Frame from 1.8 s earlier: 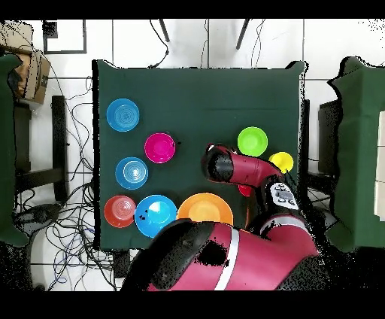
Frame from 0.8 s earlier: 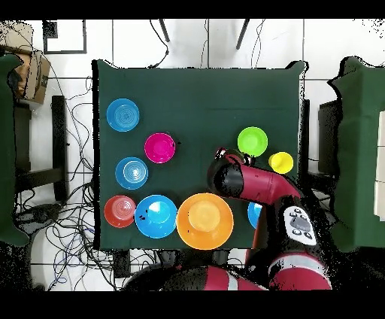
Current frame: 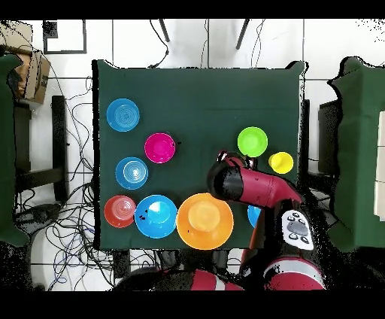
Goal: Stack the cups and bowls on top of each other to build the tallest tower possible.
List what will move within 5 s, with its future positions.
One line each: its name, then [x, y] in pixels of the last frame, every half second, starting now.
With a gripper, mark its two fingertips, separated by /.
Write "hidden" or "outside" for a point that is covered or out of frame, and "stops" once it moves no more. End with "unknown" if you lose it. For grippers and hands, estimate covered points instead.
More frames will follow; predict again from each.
gripper: [233, 152]/[245, 155] [233, 155]/[244, 158] [234, 155]/[245, 158] [235, 156]/[246, 159] [235, 154]/[246, 157] [235, 156]/[247, 159] [236, 161]/[248, 164] stops

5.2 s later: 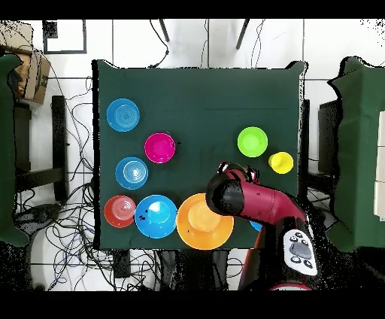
gripper: [235, 163]/[247, 167] [237, 164]/[249, 167] [236, 165]/[248, 169] [232, 168]/[244, 172] [230, 168]/[241, 172] [232, 166]/[243, 170] [241, 167]/[253, 171] [244, 166]/[256, 171] [239, 170]/[251, 174] [236, 171]/[248, 176] [225, 173]/[237, 177]

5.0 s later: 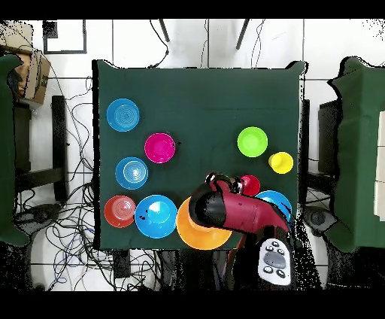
gripper: [225, 173]/[237, 177] [221, 169]/[232, 172] [222, 165]/[234, 168] [215, 165]/[227, 166] [212, 163]/[224, 164] [208, 161]/[220, 161] [204, 168]/[216, 167] [203, 169]/[214, 166] [200, 168]/[211, 163] [206, 168]/[217, 165] [215, 173]/[227, 172]

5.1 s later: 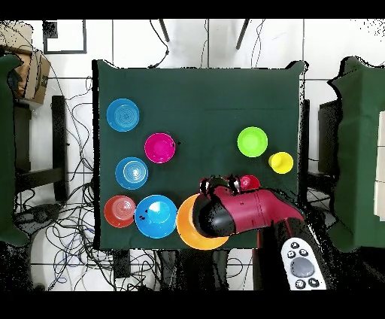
gripper: [216, 175]/[229, 175] [219, 184]/[232, 183] [221, 186]/[233, 185] [216, 187]/[228, 185] [211, 192]/[222, 189] [212, 191]/[223, 188] [219, 192]/[231, 190] [219, 190]/[230, 188] [216, 188]/[227, 185] [217, 190]/[228, 186] [222, 192]/[233, 188]

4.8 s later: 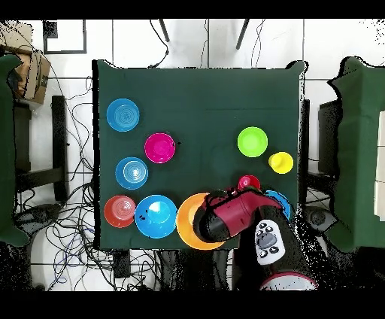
gripper: [220, 191]/[231, 188] [227, 193]/[239, 190] [218, 197]/[229, 193] [205, 199]/[215, 194] [202, 205]/[212, 200] [204, 211]/[214, 206] [200, 215]/[210, 210] [201, 215]/[210, 210] [209, 212]/[219, 208] [212, 210]/[222, 207] [206, 210]/[216, 206]

